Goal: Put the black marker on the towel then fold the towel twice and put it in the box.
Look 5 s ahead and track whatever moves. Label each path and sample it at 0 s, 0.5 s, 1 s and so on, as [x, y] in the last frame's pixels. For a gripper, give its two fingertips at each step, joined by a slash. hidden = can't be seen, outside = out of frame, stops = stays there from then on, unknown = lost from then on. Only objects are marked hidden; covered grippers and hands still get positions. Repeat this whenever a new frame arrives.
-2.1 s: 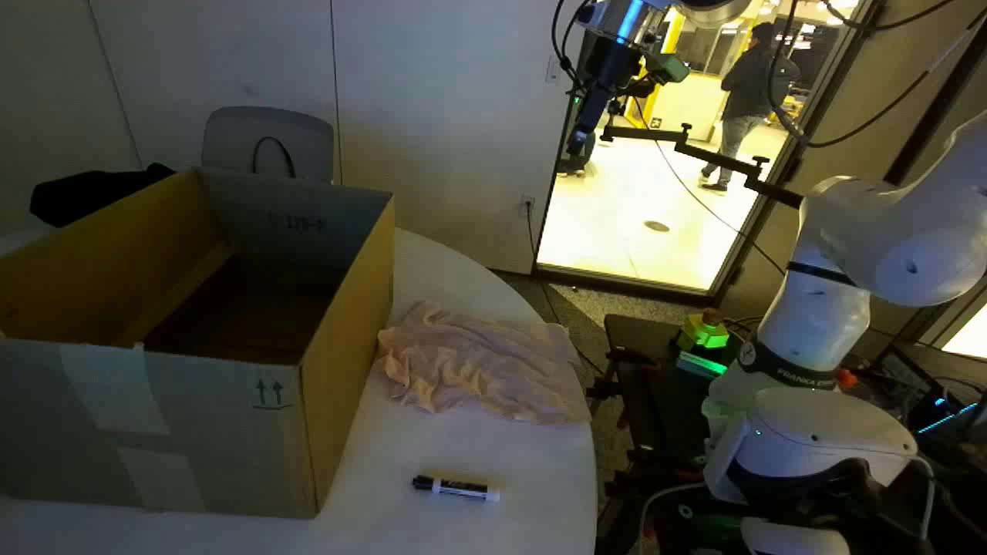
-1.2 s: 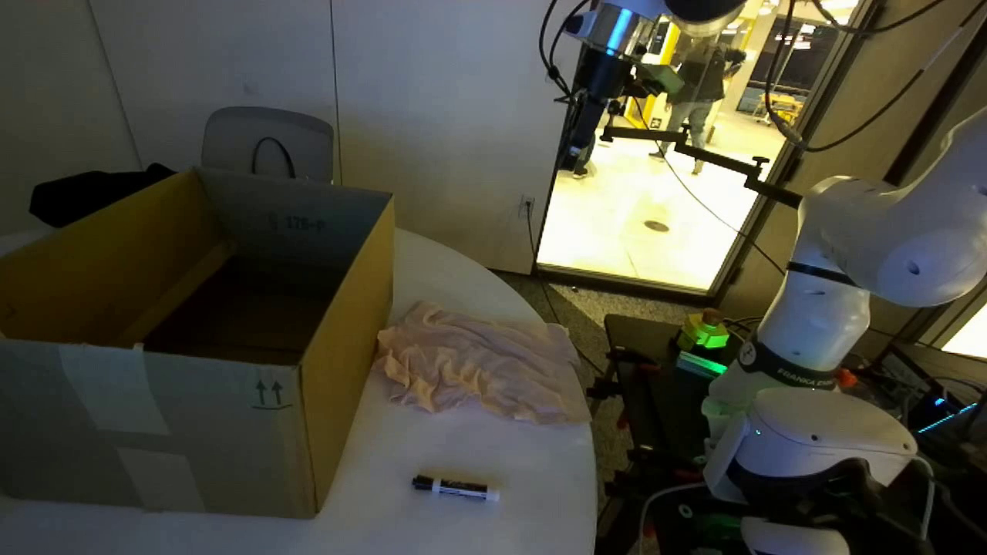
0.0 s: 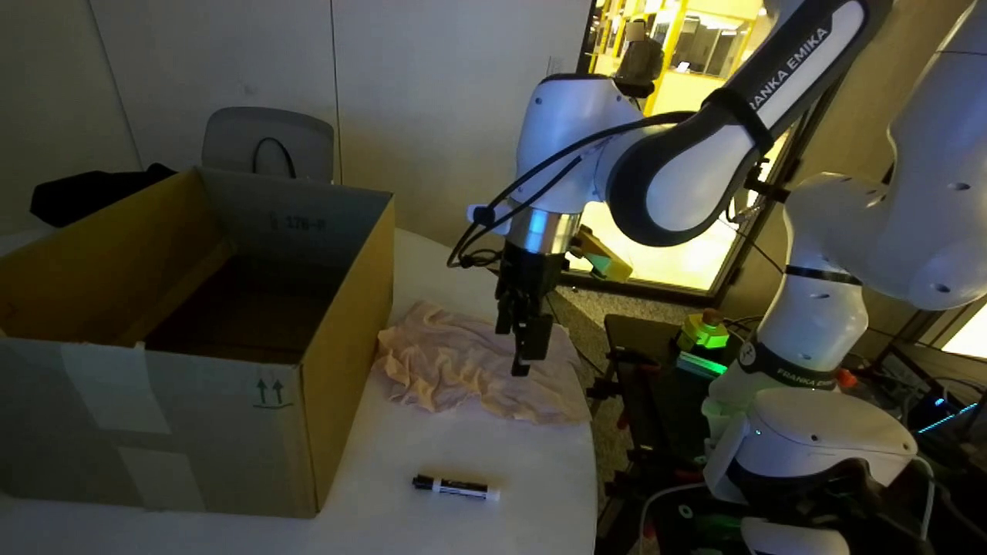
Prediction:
black and white marker: [455, 489] [455, 489] [455, 489] [455, 489] [455, 489] [455, 489] [455, 489] [456, 484] [461, 463] [466, 432] [471, 374]
gripper: [501, 332]/[518, 370] [504, 390]/[516, 437] [505, 442]/[515, 500] [489, 480]/[503, 546] [449, 470]/[458, 532] [447, 473]/[454, 534] [451, 469]/[459, 528] [450, 480]/[455, 511] [461, 480]/[464, 492] [461, 428]/[464, 439] [467, 369]/[469, 378]

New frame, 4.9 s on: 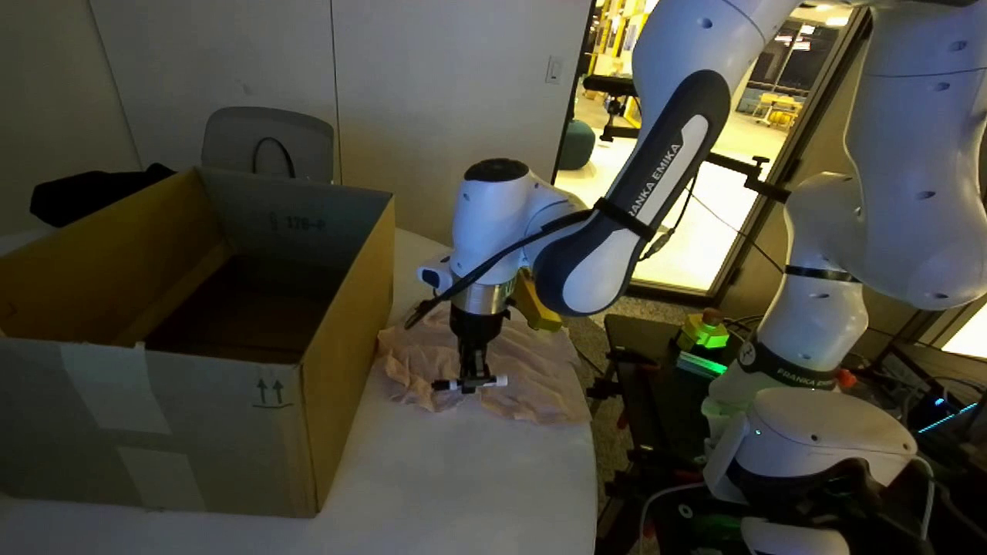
black and white marker: [469, 382] [476, 351] stops
gripper: [465, 382]/[467, 391] [473, 347]/[474, 355] [474, 350]/[474, 358] [475, 338]/[472, 357] [485, 317]/[480, 350] [508, 333]/[514, 367] [532, 357]/[543, 392] [546, 365]/[558, 401] [554, 380]/[566, 416] [557, 385]/[566, 420] [554, 387]/[559, 412]

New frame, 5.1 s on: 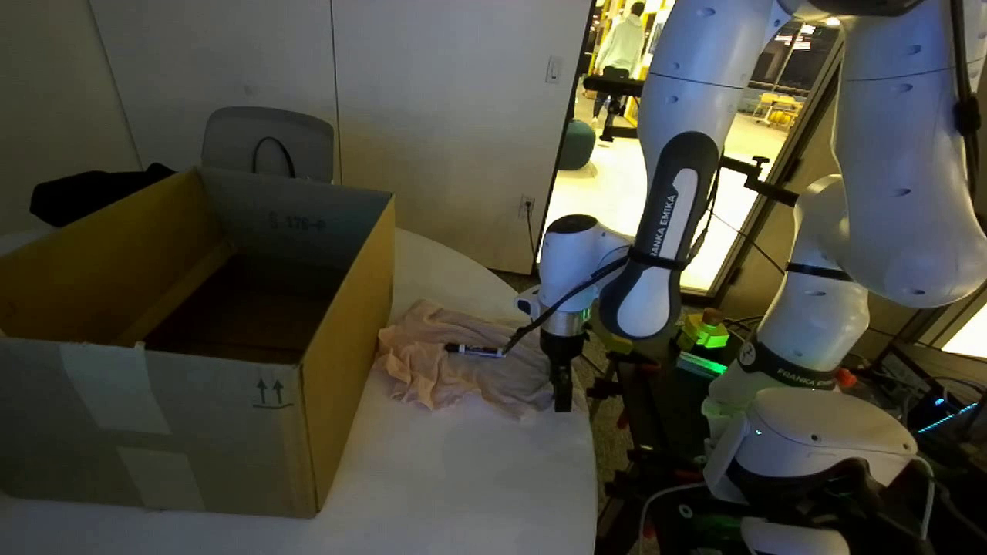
pink towel: [480, 362] [481, 358] [471, 356] [459, 353] [450, 352] stops
gripper: [554, 388]/[558, 408] [545, 376]/[545, 377] [518, 340]/[518, 341] [477, 320]/[477, 320] [446, 323]/[446, 324] [435, 313]/[433, 330] [423, 298]/[417, 332] [413, 318]/[406, 354] [411, 328]/[403, 363] [408, 332]/[400, 366] [404, 339]/[401, 355]

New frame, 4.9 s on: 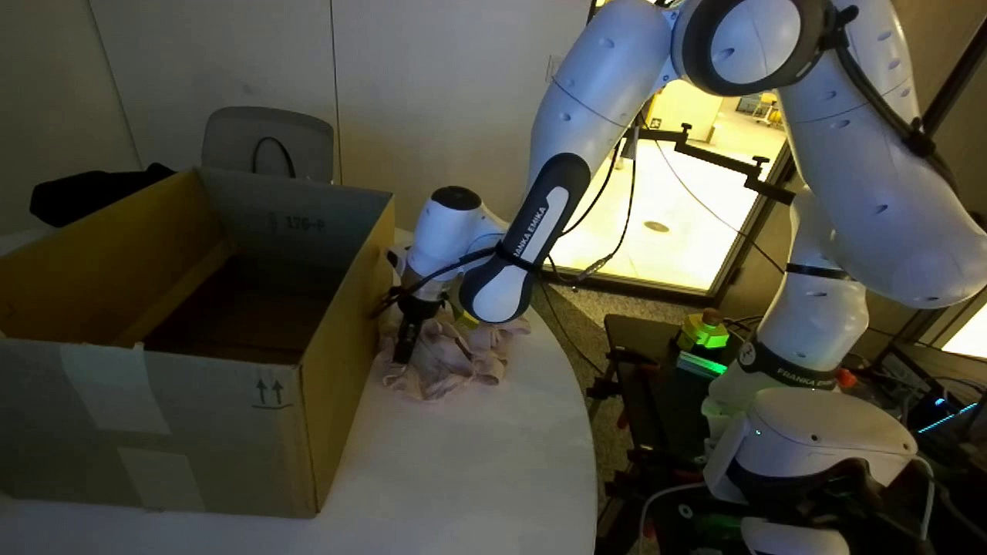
pink towel: [449, 351] [455, 347] [469, 341] [485, 340] [498, 347] [511, 355] [518, 359] stops
gripper: [404, 338]/[399, 360] [410, 335]/[410, 338] [437, 310]/[437, 313] [469, 309]/[469, 312] [506, 344]/[506, 347] [498, 350]/[503, 369] [503, 336]/[512, 374] [521, 331]/[531, 369] [530, 333]/[537, 369] [536, 334]/[542, 369] [566, 334]/[576, 369]

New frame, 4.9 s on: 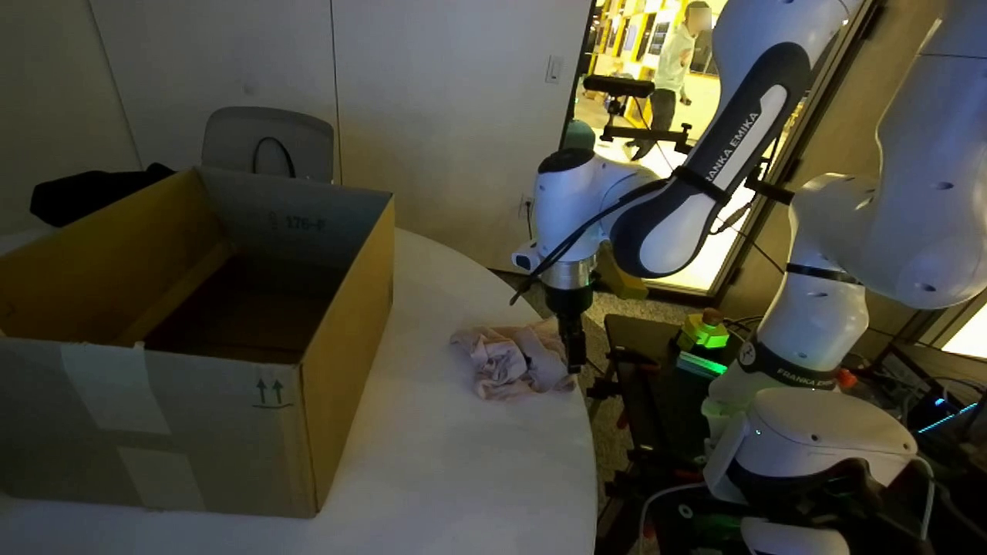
pink towel: [518, 359] [518, 359] [518, 359] [517, 359] [510, 359] [506, 356] [502, 340] [499, 323] [482, 267] [435, 209] [358, 186]
gripper: [563, 335]/[573, 370] [561, 333]/[573, 368] [551, 349]/[563, 383] [528, 347]/[535, 381] [506, 349]/[511, 383] [502, 354]/[505, 378] [511, 357]/[512, 364] [505, 330]/[505, 330] [487, 267]/[487, 267] [442, 202]/[442, 202] [366, 182]/[366, 182]

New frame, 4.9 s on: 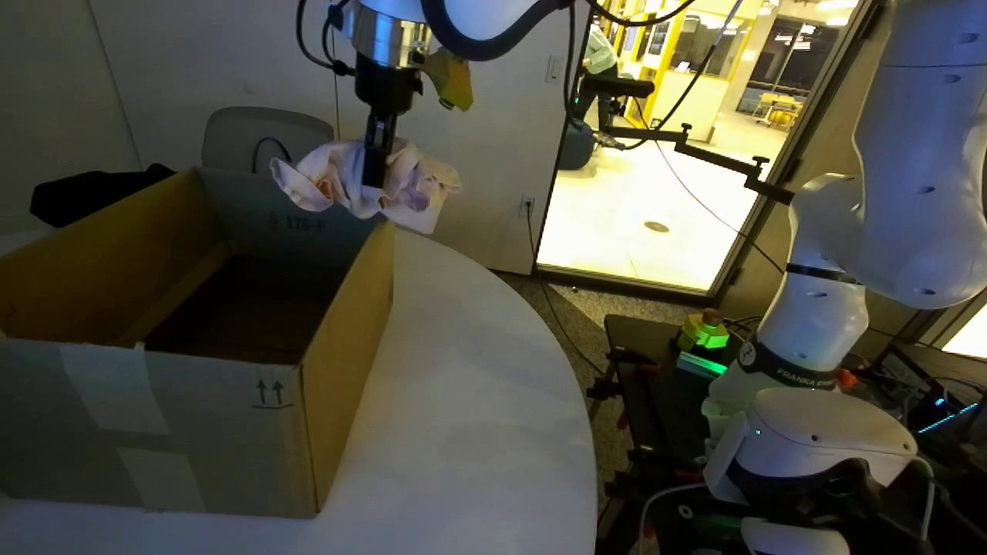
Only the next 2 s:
pink towel: [367, 183] [296, 201] [276, 242] [268, 289] [260, 336]
gripper: [377, 181]/[377, 181] [298, 198]/[298, 198] [275, 244]/[275, 244] [282, 263]/[277, 279] [290, 208]/[281, 241]

